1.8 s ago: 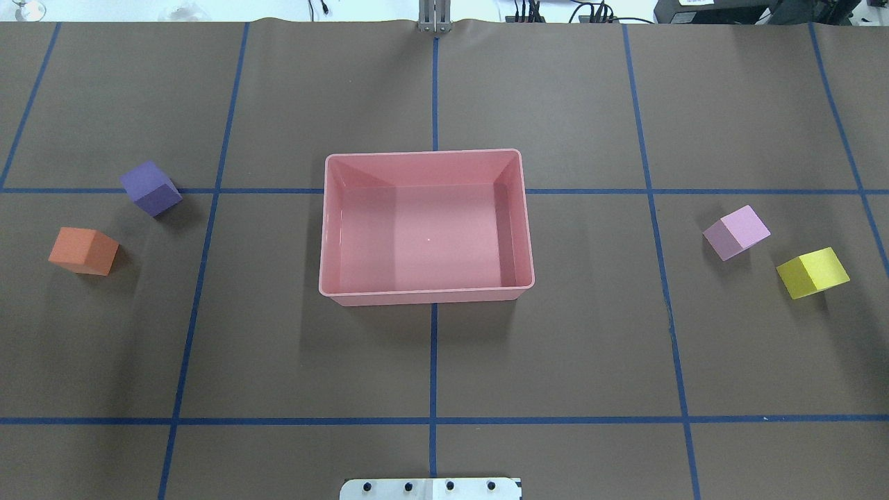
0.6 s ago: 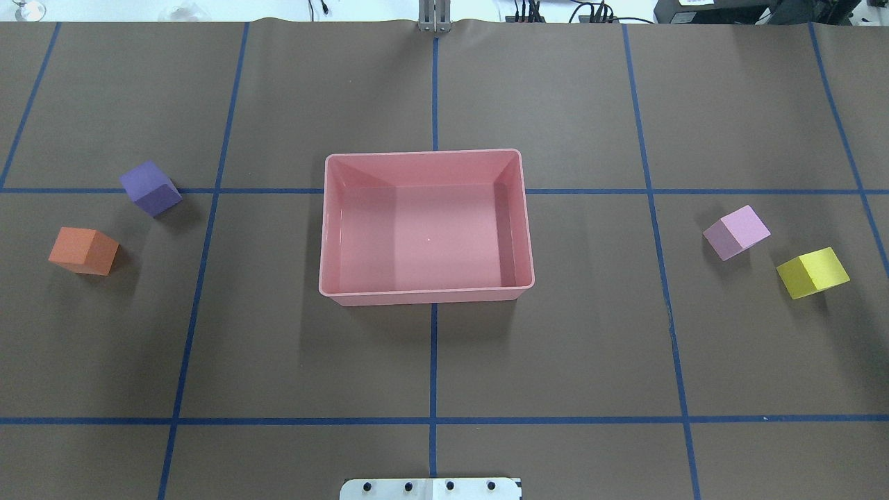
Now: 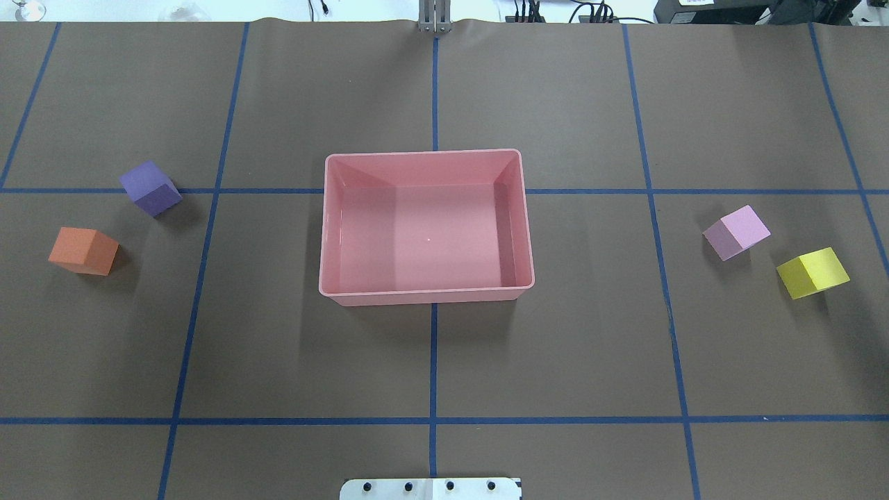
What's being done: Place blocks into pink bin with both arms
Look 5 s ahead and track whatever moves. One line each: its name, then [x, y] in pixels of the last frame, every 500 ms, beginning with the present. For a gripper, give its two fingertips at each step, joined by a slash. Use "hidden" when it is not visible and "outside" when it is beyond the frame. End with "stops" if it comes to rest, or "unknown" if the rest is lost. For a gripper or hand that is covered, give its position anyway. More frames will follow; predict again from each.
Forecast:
orange block: [83, 251] [83, 251] [83, 251] [85, 251] [84, 249] [52, 220] [64, 185] [97, 149] [276, 180] [340, 204] [383, 218]
robot's left gripper: outside [2, 206]/[55, 205] [39, 232]/[91, 232] [50, 245]/[101, 247] [67, 257]/[107, 257] [42, 234]/[75, 228] [44, 185]/[81, 173] [144, 159]/[180, 139] [303, 199]/[338, 177] [349, 220]/[384, 198] [372, 227]/[406, 205]
robot's right gripper: outside outside outside outside outside outside [856, 182]/outside [766, 192]/[811, 180] [723, 204]/[765, 190] [715, 224]/[757, 209] [712, 246]/[752, 231]

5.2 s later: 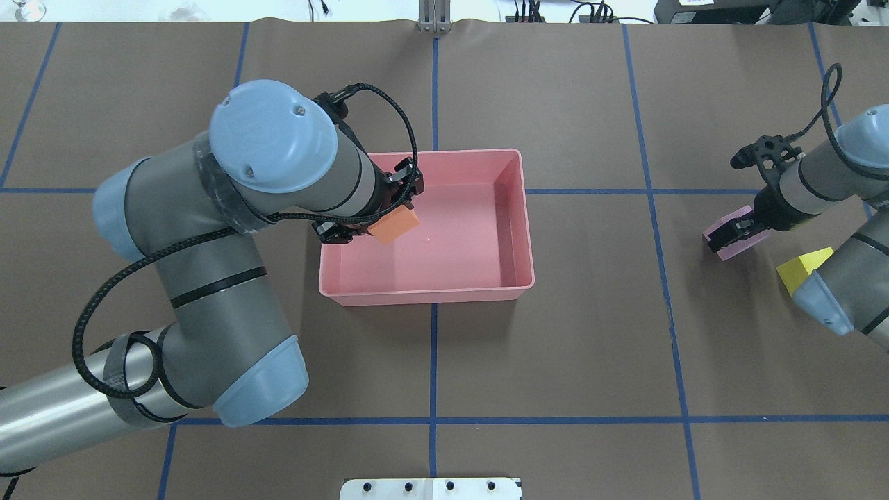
orange block: [390, 219] [434, 231] [463, 243] [476, 239] stops
light pink block: [736, 232] [741, 215] [744, 160] [679, 112] [563, 120] [446, 180] [406, 208] [396, 217] [387, 225] stops
robot's left gripper: [381, 229]/[415, 207] [413, 239]/[447, 217] [428, 241]/[477, 213] [376, 184]/[436, 162] [238, 123]/[303, 114] [133, 98]/[197, 98] [85, 119]/[148, 115] [88, 136]/[144, 120] [118, 171]/[169, 153] [120, 193]/[172, 176] [119, 201]/[169, 185]
robot's right gripper: [710, 247]/[750, 232] [719, 227]/[745, 218] [728, 172]/[754, 167] [665, 107]/[694, 105] [528, 115]/[563, 121] [421, 181]/[459, 185] [380, 211]/[416, 214] [373, 214]/[414, 218] [361, 210]/[419, 217] [364, 204]/[422, 212] [377, 199]/[435, 207]

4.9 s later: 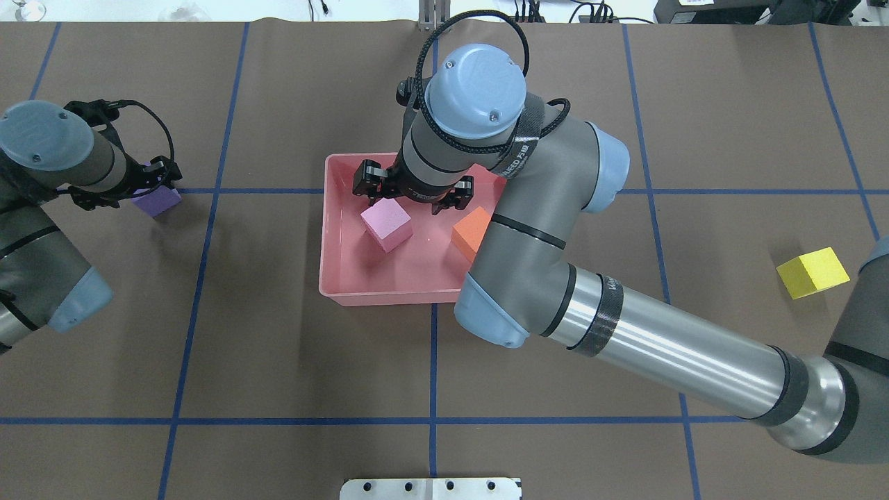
purple block: [151, 189] [144, 194] [137, 172] [156, 133] [229, 114] [284, 126] [293, 132] [295, 133] [305, 141] [354, 165] [380, 196]
yellow block: [813, 272] [813, 272] [813, 272] [813, 272] [813, 272] [813, 272] [813, 272] [813, 272] [813, 272] [810, 267] [776, 229]
robot's left gripper: [119, 200]/[169, 184] [123, 201]/[166, 187] [124, 177]/[158, 166] [133, 134]/[169, 121] [226, 119]/[260, 100] [270, 135]/[302, 115] [272, 137]/[305, 117] [274, 137]/[306, 117] [283, 145]/[315, 126] [337, 172]/[369, 151] [373, 211]/[406, 191]
robot's right gripper: [374, 200]/[432, 208] [414, 193]/[471, 202] [505, 134]/[562, 145] [658, 149]/[714, 147] [771, 204]/[823, 188] [804, 235]/[851, 219] [796, 248]/[840, 233] [787, 269]/[830, 253] [789, 282]/[831, 265] [794, 279]/[822, 267] [804, 245]/[833, 236]

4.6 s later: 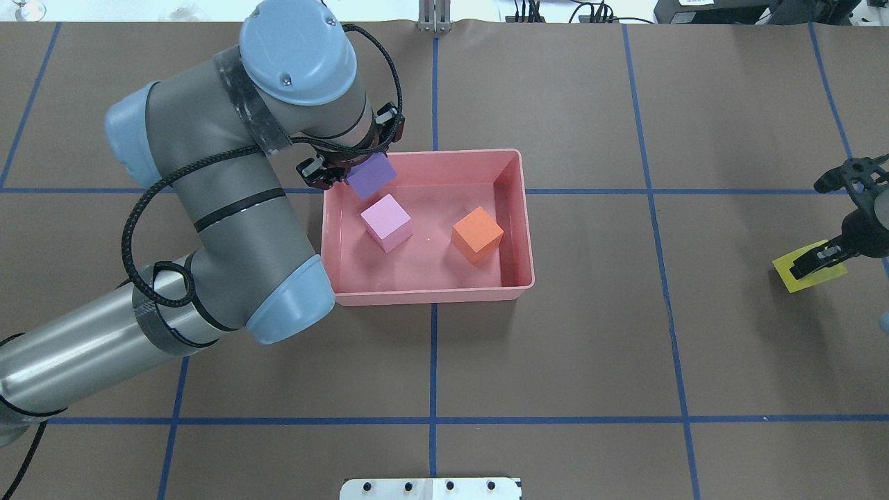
purple block: [368, 172] [384, 205] [400, 238] [413, 264] stops
yellow block: [810, 265] [764, 216] [719, 167] [657, 138] [525, 189] [449, 218] [444, 235] [446, 244] stops
robot's left gripper: [348, 179]/[380, 158] [382, 221]/[417, 201] [385, 220]/[443, 195] [274, 136]/[341, 130] [91, 77]/[161, 89] [22, 83]/[93, 98] [1, 102]/[71, 116] outside outside outside outside
robot's right gripper: [795, 273]/[823, 262] [807, 232]/[835, 224] [776, 173]/[804, 169] [630, 131]/[663, 137] [477, 187]/[515, 192] [424, 215]/[463, 220] [415, 202]/[473, 212] [540, 143]/[597, 157] [765, 134]/[819, 133] outside outside

